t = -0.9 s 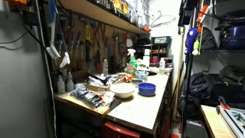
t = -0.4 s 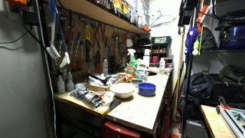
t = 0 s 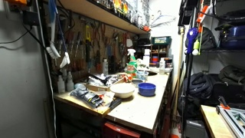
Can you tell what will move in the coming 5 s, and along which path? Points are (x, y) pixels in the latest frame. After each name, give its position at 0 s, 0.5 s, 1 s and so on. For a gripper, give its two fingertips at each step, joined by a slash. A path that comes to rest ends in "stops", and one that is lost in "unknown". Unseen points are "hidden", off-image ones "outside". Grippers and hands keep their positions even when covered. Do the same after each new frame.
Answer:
gripper: (179, 27)/(183, 26) (176, 29)/(177, 28) (162, 46)/(153, 46) (161, 47)/(151, 47) (154, 50)/(143, 51) (125, 54)/(114, 56) (110, 64)/(99, 66) (106, 72)/(96, 75) (105, 84)/(101, 86) (102, 89)/(98, 91) (100, 93)/(96, 94)

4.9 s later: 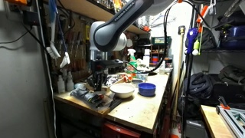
black zip tie: (102, 91) (102, 91) (102, 91) (102, 90) (106, 86) (113, 85) (123, 88) (124, 84) (116, 77) (113, 75) (113, 75)
gripper: (99, 91)/(96, 93) (100, 93)/(96, 95) (99, 93)/(99, 93) (99, 92)/(98, 92) (101, 83)/(101, 83) (107, 83)/(107, 83) (119, 88)/(119, 88) (122, 85)/(121, 87) (112, 71)/(107, 74) stops

